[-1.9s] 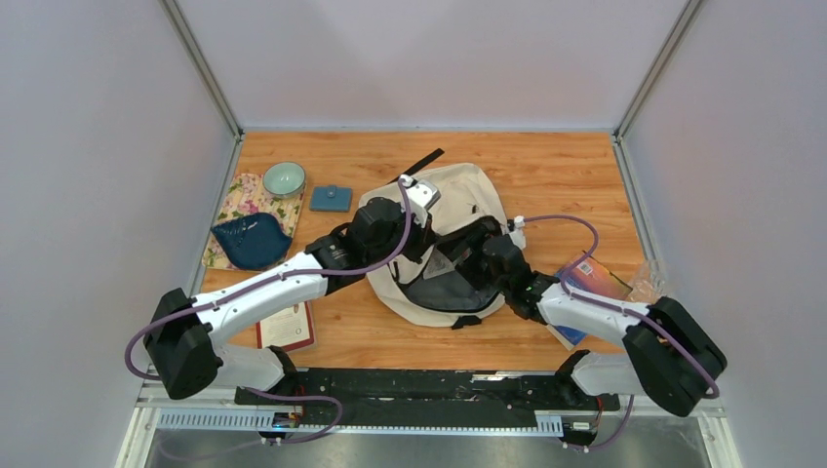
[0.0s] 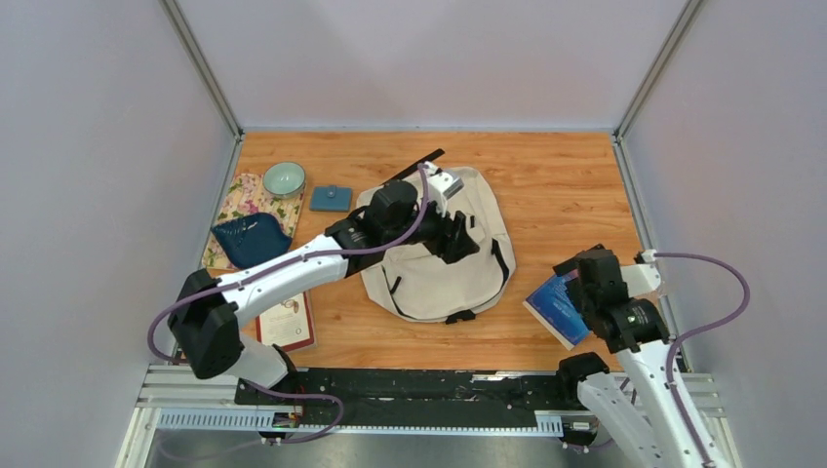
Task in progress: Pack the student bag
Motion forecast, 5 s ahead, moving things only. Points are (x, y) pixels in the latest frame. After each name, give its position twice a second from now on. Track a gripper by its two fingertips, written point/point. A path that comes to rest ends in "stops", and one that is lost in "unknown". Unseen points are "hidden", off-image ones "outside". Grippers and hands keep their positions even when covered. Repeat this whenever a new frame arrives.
blue and orange book: (576, 299) (576, 299) (576, 299) (576, 299) (573, 295) (567, 286) (565, 281) (566, 281) (551, 277) stops
robot's left gripper: (461, 231)/(479, 248) (534, 251)/(546, 266) (531, 281)/(542, 292) (538, 287)/(549, 297) (539, 287)/(550, 296) (533, 270)/(543, 277) (533, 272)/(538, 275) (530, 273)/(541, 281) (489, 231)/(502, 244) (524, 248)/(537, 259) (528, 259)/(542, 267)
robot's right gripper: (562, 267)/(584, 302) (578, 288)/(591, 326) (574, 300)/(587, 337) (591, 304)/(602, 342) (576, 298)/(586, 325) (562, 294)/(567, 307) (553, 289)/(560, 305) (564, 276)/(570, 288) (566, 257)/(567, 258) (558, 272)/(575, 303) (562, 273)/(578, 303)

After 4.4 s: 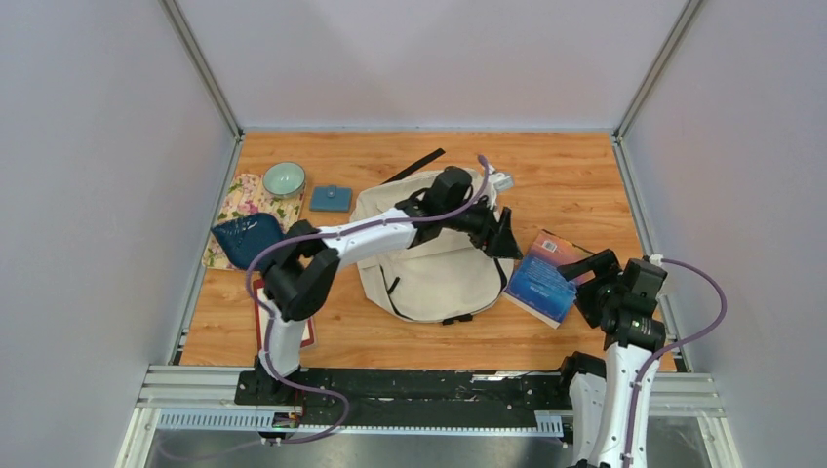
blue and orange book: (549, 278) (549, 278) (550, 277) (552, 276) (552, 272) (552, 274) (554, 273) (555, 260) (542, 233) (527, 226) (502, 234)
robot's left gripper: (510, 246)/(523, 257) (527, 261)/(541, 270) (521, 257)/(537, 265) (527, 260)/(540, 268) (527, 260)/(539, 266) (527, 260)/(539, 266) (529, 264)/(540, 269) (521, 247)/(535, 255) (483, 226)/(496, 229) (501, 217)/(503, 214) (508, 221)/(508, 220)
robot's right gripper: (560, 268)/(576, 298) (563, 271)/(579, 302) (556, 277)/(571, 307) (553, 280)/(564, 301) (555, 282)/(561, 295) (551, 281)/(560, 297) (558, 280)/(561, 284) (564, 270)/(568, 275) (552, 247)/(554, 250) (542, 244)/(543, 247) (537, 244)/(545, 252)

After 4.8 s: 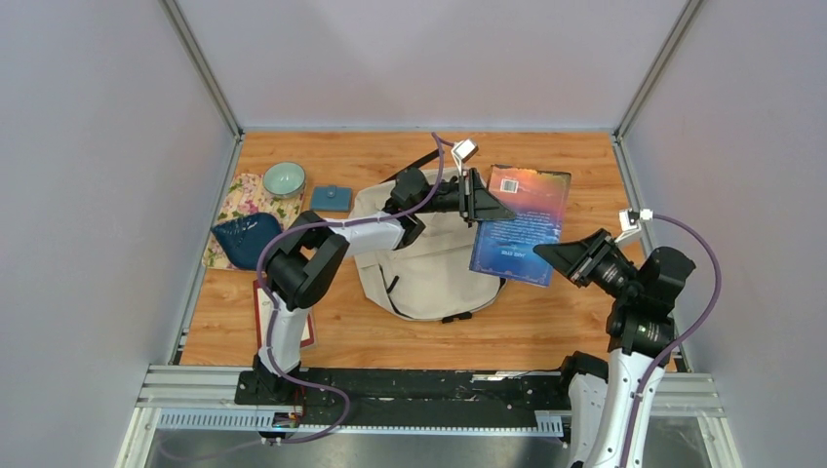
blue and orange book: (521, 225) (474, 242) (466, 218) (469, 212) (459, 216) (464, 223) (469, 232) (517, 250) (552, 268) (557, 275) (557, 277)
robot's left gripper: (517, 217)/(517, 216) (462, 231)/(463, 228) (459, 203)/(459, 200) (464, 202)/(464, 199) (452, 209)/(453, 205) (456, 216)/(457, 213) (456, 221)/(457, 218) (430, 241)/(444, 244) (441, 294)/(454, 316) (448, 294)/(459, 317) (453, 305)/(454, 306)
robot's right gripper: (537, 246)/(538, 247) (543, 244)/(562, 257) (525, 261)/(536, 277) (473, 269)/(484, 281) (473, 240)/(481, 254) (479, 237)/(483, 251) (474, 243)/(475, 247) (525, 259)/(528, 263) (555, 279)/(561, 285) (558, 286)/(564, 292) (559, 286)/(564, 292)

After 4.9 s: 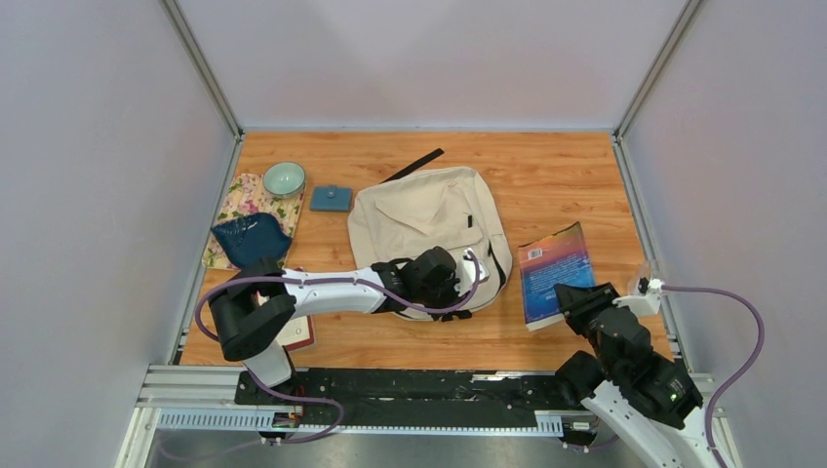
blue and orange book: (557, 275) (558, 286) (544, 299) (501, 301) (482, 286) (465, 264) (452, 251) (448, 248) (448, 247) (442, 238) hidden
robot's left gripper: (452, 303)/(455, 308) (454, 302)/(454, 302) (457, 261)/(457, 261) (457, 239)/(457, 239) (462, 240)/(462, 240) (464, 242)/(464, 242) (463, 245)/(463, 245) (458, 249)/(458, 249) (458, 248)/(458, 248) (458, 249)/(458, 249) (454, 243)/(454, 243)
robot's right gripper: (558, 286)/(564, 292) (559, 292)/(565, 298) (556, 307)/(561, 313) (510, 307)/(514, 313) (489, 289)/(490, 295) (468, 267)/(470, 274) (443, 236)/(449, 254) (453, 255)/(464, 274) (462, 283)/(462, 283) (441, 274)/(441, 274) (437, 253)/(437, 253)

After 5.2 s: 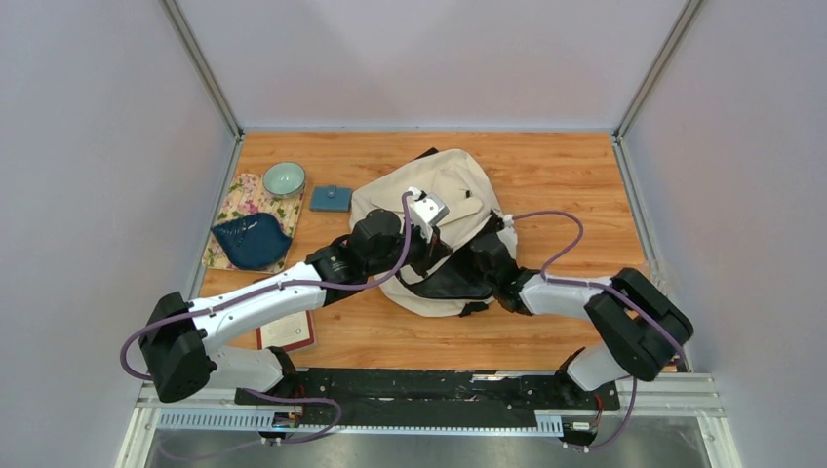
red-bordered cream book: (283, 312) (283, 312) (283, 312) (283, 312) (283, 312) (285, 311) (303, 308) (333, 301) stops
robot's left gripper: (453, 250)/(453, 250) (453, 262)/(453, 262) (437, 274)/(453, 291) (309, 270)/(343, 270) (243, 302)/(272, 279) (249, 318)/(276, 294) (275, 306)/(297, 285) (305, 305)/(319, 288) (310, 305)/(322, 290) stops
robot's right gripper: (442, 251)/(450, 258) (482, 265)/(491, 277) (521, 284)/(531, 297) (458, 286)/(475, 293) (403, 303)/(423, 302) (386, 301)/(406, 298) (361, 298)/(382, 296) (345, 311)/(366, 309) (347, 316)/(365, 315) (350, 312)/(357, 312) (344, 308)/(353, 309)

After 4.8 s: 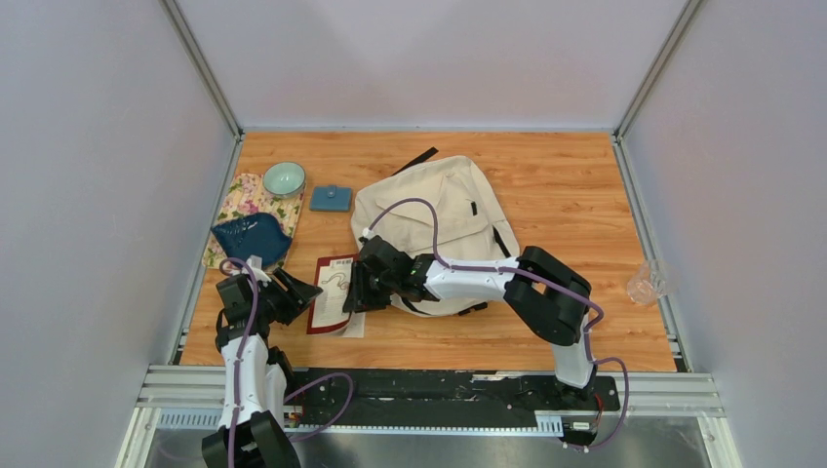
red-bordered cream book: (336, 296) (337, 295) (332, 287) (378, 253) (409, 246) (411, 259) (406, 271) (405, 272) (410, 259) (414, 246) (417, 238)
robot's left gripper: (310, 302)/(321, 289) (311, 302)/(321, 289) (302, 286)/(316, 270) (300, 238)/(315, 227) (369, 244)/(381, 246) (388, 244)/(396, 247) (401, 249)/(402, 250) (398, 249)/(399, 249) (394, 222)/(394, 221) (402, 218)/(402, 217) (403, 223)/(403, 222)
robot's right gripper: (344, 308)/(353, 308) (351, 309)/(351, 309) (349, 306)/(350, 306) (387, 272)/(388, 272) (429, 272)/(429, 272) (433, 287)/(433, 287) (429, 294)/(429, 294) (449, 279)/(474, 277) (438, 289)/(455, 296) (430, 268)/(439, 279) (437, 260)/(438, 261)

